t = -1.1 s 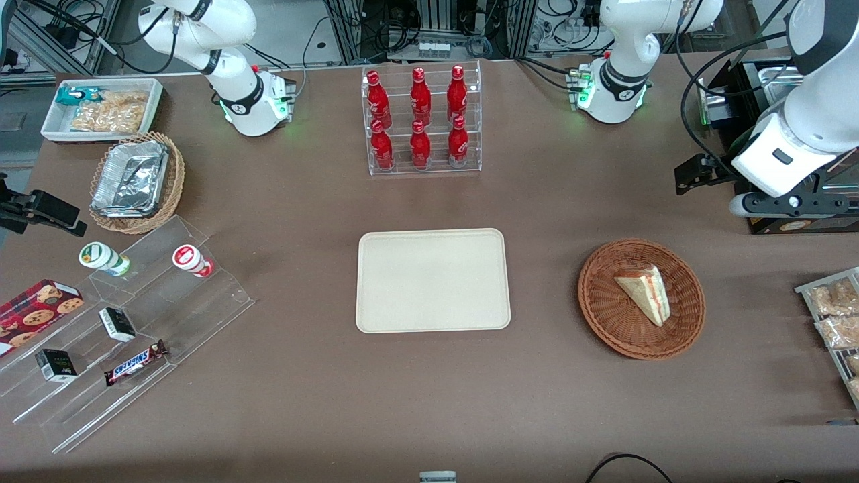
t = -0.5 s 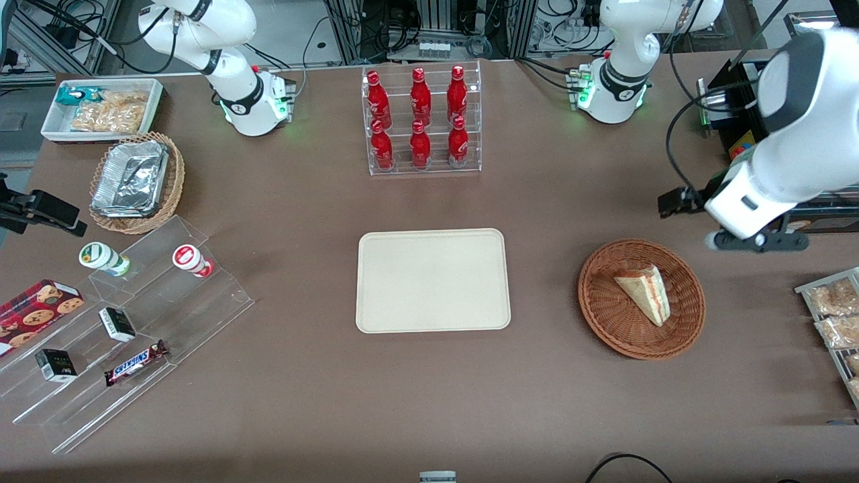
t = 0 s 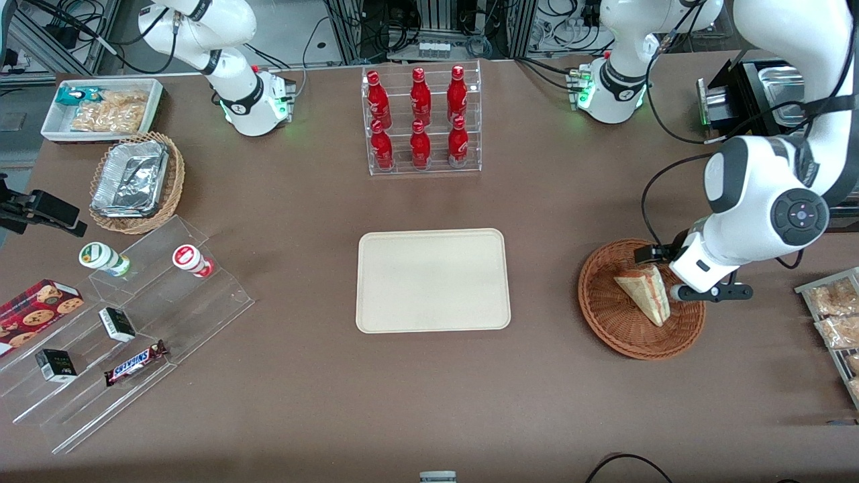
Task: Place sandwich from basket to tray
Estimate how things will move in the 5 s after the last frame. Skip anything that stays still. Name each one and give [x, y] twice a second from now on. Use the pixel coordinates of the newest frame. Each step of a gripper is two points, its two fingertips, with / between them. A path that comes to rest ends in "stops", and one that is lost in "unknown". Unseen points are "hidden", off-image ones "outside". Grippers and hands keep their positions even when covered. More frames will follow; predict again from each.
triangular sandwich: [646, 293] [646, 293] [646, 293] [645, 294] [643, 295] [612, 291] [526, 285] [453, 276] [436, 274] stops
gripper: [640, 259]/[682, 258] [639, 274]/[676, 262] [635, 288]/[660, 264] [636, 294]/[658, 270] [639, 287]/[645, 279] [626, 278]/[632, 276] [519, 271]/[525, 270] [446, 258]/[451, 257] [435, 260]/[440, 259] [425, 263]/[447, 258] [429, 259]/[468, 249]

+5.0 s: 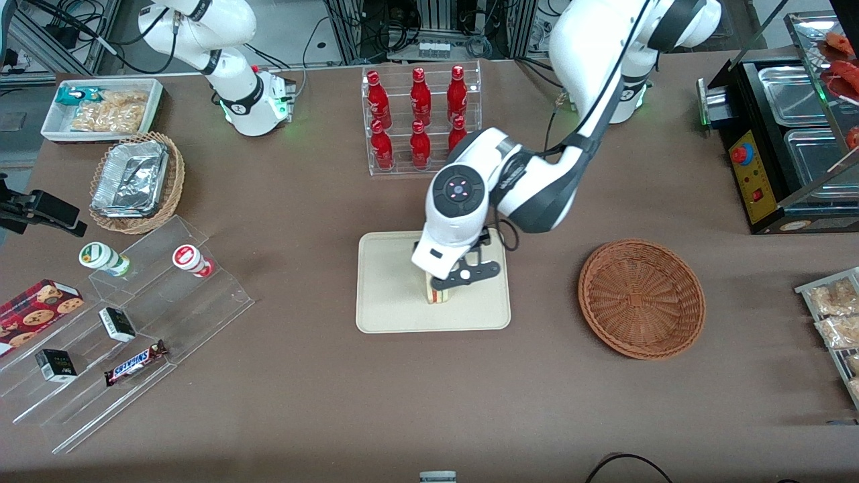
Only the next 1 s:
gripper: [431, 259]/[471, 249] [504, 260]/[545, 243] [556, 244]/[600, 230]

